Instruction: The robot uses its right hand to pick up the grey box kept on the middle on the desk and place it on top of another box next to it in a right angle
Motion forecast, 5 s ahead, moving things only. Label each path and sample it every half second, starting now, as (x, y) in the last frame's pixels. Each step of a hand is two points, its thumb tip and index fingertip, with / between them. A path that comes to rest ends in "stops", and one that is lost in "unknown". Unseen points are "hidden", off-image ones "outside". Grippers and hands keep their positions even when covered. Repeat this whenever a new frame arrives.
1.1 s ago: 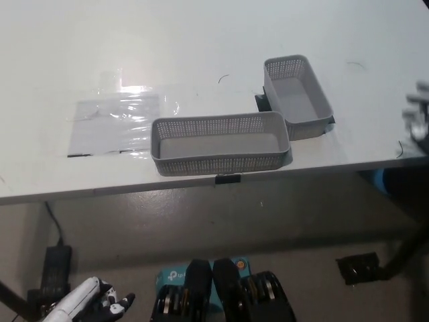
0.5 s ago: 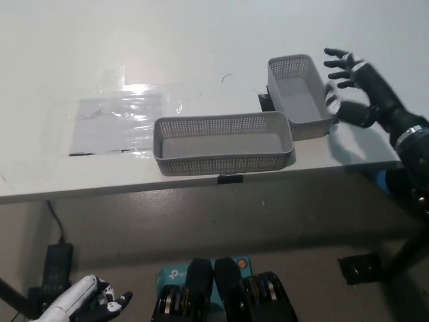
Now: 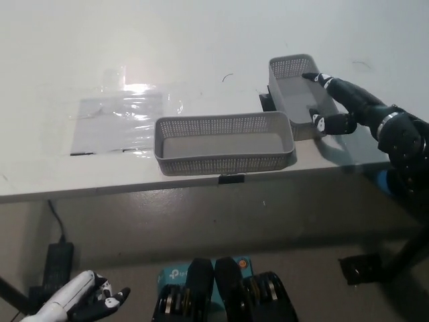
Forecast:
short grey perforated box: (299, 96) (299, 96) (299, 96) (301, 96) (305, 96) (322, 89) (331, 92) (341, 63) (311, 29) (251, 64) (241, 97)
left robot hand: (128, 290)/(105, 282) (131, 279)/(106, 272) (131, 268)/(106, 263) (131, 260)/(105, 256) (129, 258)/(102, 252) (128, 262)/(101, 257) (126, 269)/(99, 264) (124, 273)/(97, 267) (123, 273)/(96, 267) (124, 267)/(98, 262) (128, 260)/(101, 255)
right robot hand: (312, 109)/(302, 76) (305, 111)/(291, 81) (300, 120)/(283, 93) (304, 132)/(285, 108) (300, 136)/(284, 112) (299, 132)/(291, 117) (306, 133)/(298, 113) (315, 103)/(308, 80) (287, 72)/(279, 47) (234, 103)/(226, 81) (226, 131)/(219, 113)

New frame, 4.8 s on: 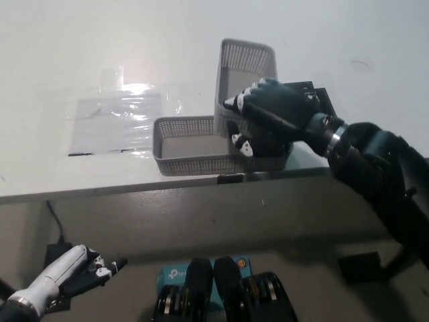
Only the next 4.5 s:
short grey perforated box: (245, 89) (234, 109) (232, 123) (229, 120) (225, 121) (226, 128) stops
left robot hand: (126, 260)/(99, 256) (131, 261)/(104, 255) (134, 261)/(107, 255) (133, 266)/(107, 260) (132, 276)/(106, 270) (133, 285)/(106, 280) (133, 296)/(108, 292) (132, 305)/(106, 300) stops
right robot hand: (231, 123)/(223, 105) (220, 142)/(212, 125) (219, 158)/(210, 143) (220, 171)/(207, 145) (219, 177)/(199, 155) (234, 176)/(200, 148) (241, 154)/(207, 124) (312, 137)/(285, 90) (379, 185)/(385, 156) (382, 236)/(382, 223)

